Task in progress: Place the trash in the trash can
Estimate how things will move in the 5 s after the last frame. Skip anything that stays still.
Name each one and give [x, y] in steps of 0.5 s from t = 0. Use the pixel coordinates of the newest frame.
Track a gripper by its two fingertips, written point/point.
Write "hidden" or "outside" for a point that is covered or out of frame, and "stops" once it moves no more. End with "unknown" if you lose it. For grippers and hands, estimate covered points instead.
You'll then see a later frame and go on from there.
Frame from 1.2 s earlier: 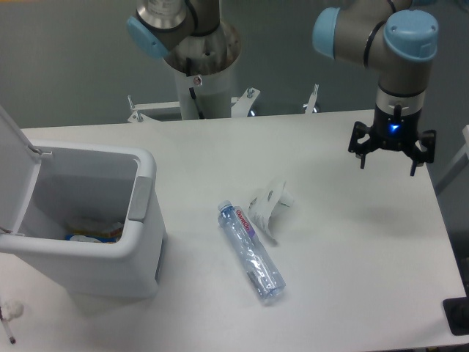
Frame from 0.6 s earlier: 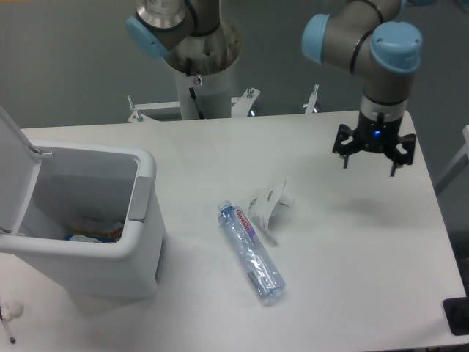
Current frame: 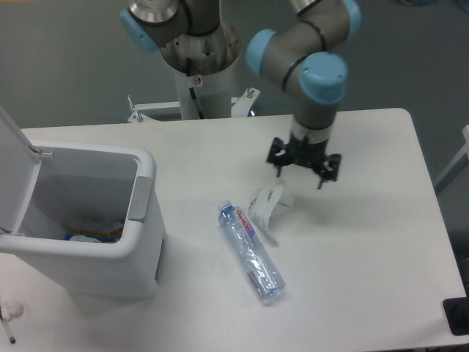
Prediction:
crumpled white wrapper: [270, 208] [274, 211] [278, 212] [280, 204] [281, 197] [163, 191] [111, 200] [107, 235] stops
gripper: [317, 185]/[280, 174] [272, 201]/[251, 194] [279, 195]/[279, 195] [302, 195]/[302, 195] [266, 177]/[266, 177] [150, 170]/[150, 170] [124, 169]/[66, 150] [229, 200]/[174, 195] [316, 238]/[275, 246] [306, 274]/[267, 284] [290, 276]/[253, 285]

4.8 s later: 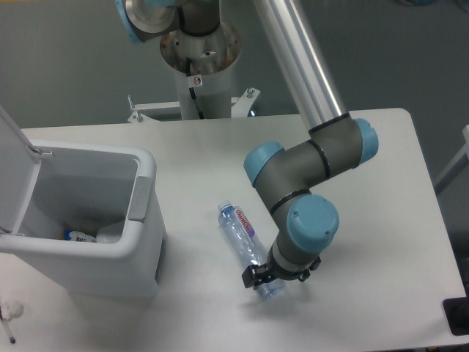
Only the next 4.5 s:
clear plastic bottle: [251, 252] [251, 250] [261, 256] [271, 263] [254, 273] [126, 227] [46, 210] [80, 207] [88, 206] [88, 206]
gripper: [295, 273]/[257, 283] [284, 282]/[259, 289] [286, 287]/[268, 292] [307, 290]/[286, 297] [298, 299]/[268, 300] [150, 254]/[110, 243] [47, 235]/[12, 219] [78, 237]/[12, 207] [295, 238]/[240, 231] [410, 204]/[361, 210]

